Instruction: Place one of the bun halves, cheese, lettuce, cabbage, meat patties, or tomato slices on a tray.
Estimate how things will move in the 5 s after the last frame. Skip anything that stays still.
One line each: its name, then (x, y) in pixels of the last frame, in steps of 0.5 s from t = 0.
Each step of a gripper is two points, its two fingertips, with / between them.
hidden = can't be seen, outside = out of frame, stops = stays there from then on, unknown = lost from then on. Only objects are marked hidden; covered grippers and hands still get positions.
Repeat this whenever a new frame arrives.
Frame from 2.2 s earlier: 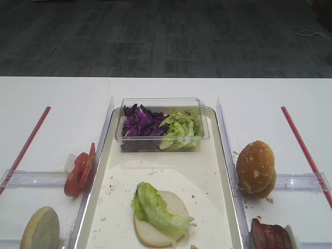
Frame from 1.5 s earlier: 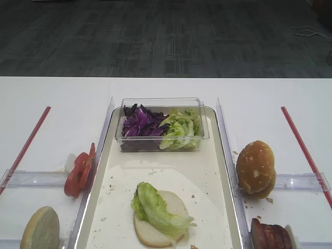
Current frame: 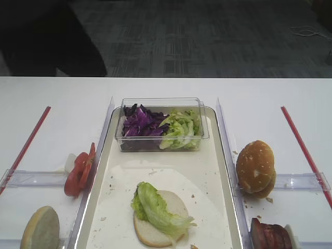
robot's right gripper: outside outside outside outside outside outside outside outside (290, 210)/(317, 209) (256, 225)/(280, 221) (246, 233)/(270, 228)

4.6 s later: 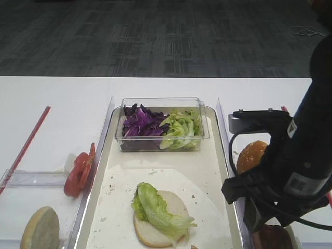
round pink meat slice: (258, 238) (258, 238) (259, 239) (260, 239) (261, 238) (262, 236) (256, 227) (245, 218) (227, 209) (203, 200) (180, 194)
robot's right gripper: (251, 225)/(275, 220) (246, 235)/(270, 230) (250, 232)/(262, 230) (258, 236)/(262, 235) (259, 234)/(264, 233) (261, 230)/(265, 229) (257, 217)/(261, 216) (243, 206)/(247, 205) (223, 194)/(226, 192) (200, 192)/(204, 191) (182, 184)/(184, 184)

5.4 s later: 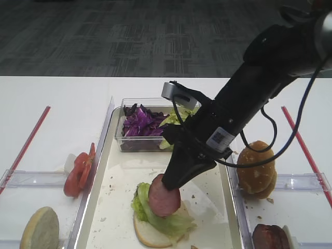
round pink meat slice: (164, 196) (159, 203) (157, 211) (158, 214) (159, 215) stops
robot's right gripper: (167, 184)/(169, 184) (161, 191)/(164, 191) (162, 201)/(164, 202) (163, 202)/(166, 203) (158, 201)/(171, 203) (154, 195)/(172, 198) (161, 180)/(181, 184) (173, 181)/(195, 184) (169, 161)/(192, 165) (184, 141)/(206, 142) (198, 142)/(220, 140)

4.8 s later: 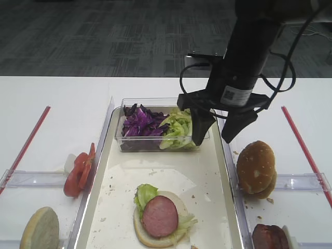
robot's right gripper: (197, 142)/(220, 140) (202, 141)/(225, 140) (223, 133)/(244, 132) (254, 124)/(275, 124) (283, 120)/(305, 120) (292, 120)/(314, 120) (314, 138)/outside outside outside outside outside

